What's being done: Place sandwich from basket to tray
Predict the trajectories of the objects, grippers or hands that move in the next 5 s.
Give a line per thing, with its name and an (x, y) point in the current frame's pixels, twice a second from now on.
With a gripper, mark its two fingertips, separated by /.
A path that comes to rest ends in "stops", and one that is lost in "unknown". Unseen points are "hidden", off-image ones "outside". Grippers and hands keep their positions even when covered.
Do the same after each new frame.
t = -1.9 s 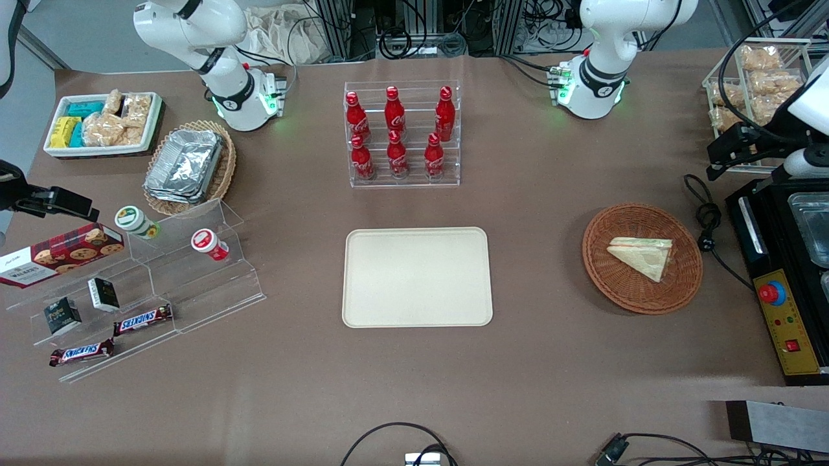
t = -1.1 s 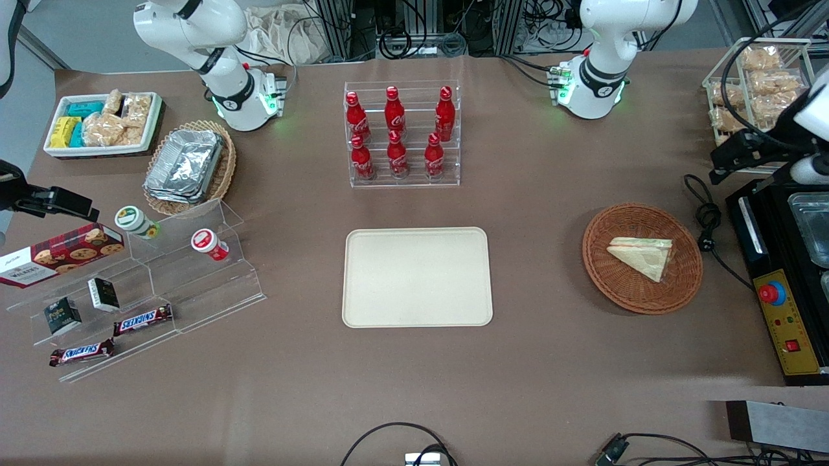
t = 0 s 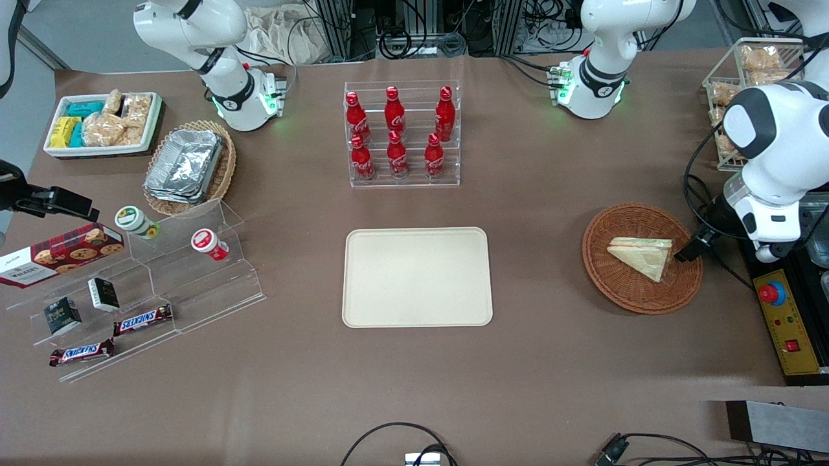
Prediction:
wrapped triangular sandwich: (644, 256) (644, 256) (644, 256) (644, 256) (643, 256) (642, 256) (643, 247) (626, 237) (583, 238) (526, 250) (483, 268)
gripper: (679, 258)/(700, 232) (673, 265)/(689, 240) (660, 271)/(675, 247) (653, 273)/(668, 250) (650, 273)/(664, 252) (652, 268)/(658, 260) (664, 251)/(668, 246) (638, 248)/(644, 243) (586, 241)/(594, 238) (524, 257)/(533, 255) (480, 276)/(487, 274)

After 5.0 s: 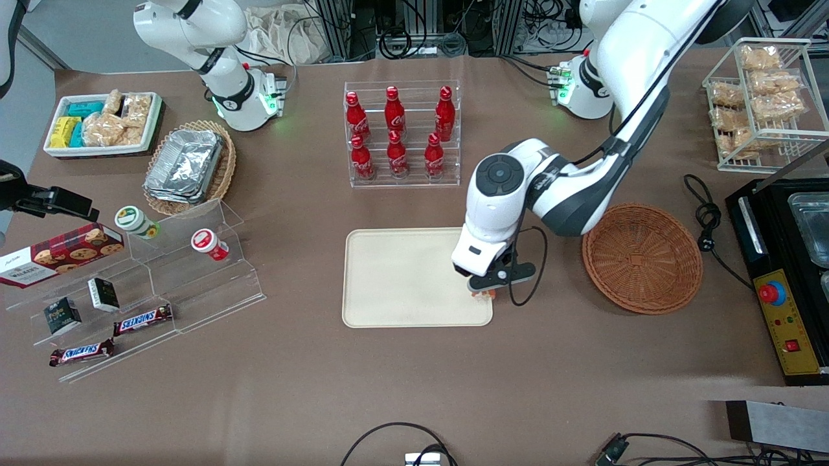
wrapped triangular sandwich: (481, 269) (466, 277) (458, 280) stops
gripper: (479, 276)/(485, 274) (466, 285)/(472, 284) (456, 289)/(462, 288) (452, 287)/(458, 286) (449, 284)/(455, 283) (443, 286)/(465, 284) (437, 290)/(472, 287) (441, 292)/(477, 286) (482, 282)/(522, 267) (570, 289)/(612, 270) (636, 273)/(683, 260)

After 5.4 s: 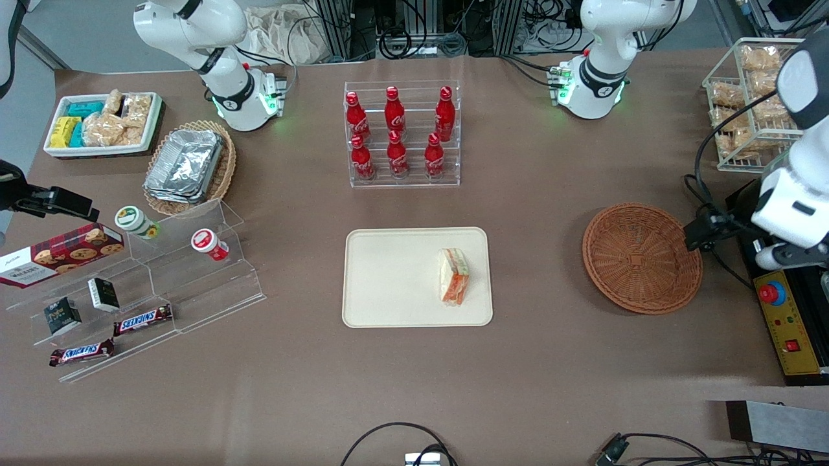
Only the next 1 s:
gripper: (688, 247)/(739, 240) (708, 201)/(766, 199) (720, 165)/(780, 162)

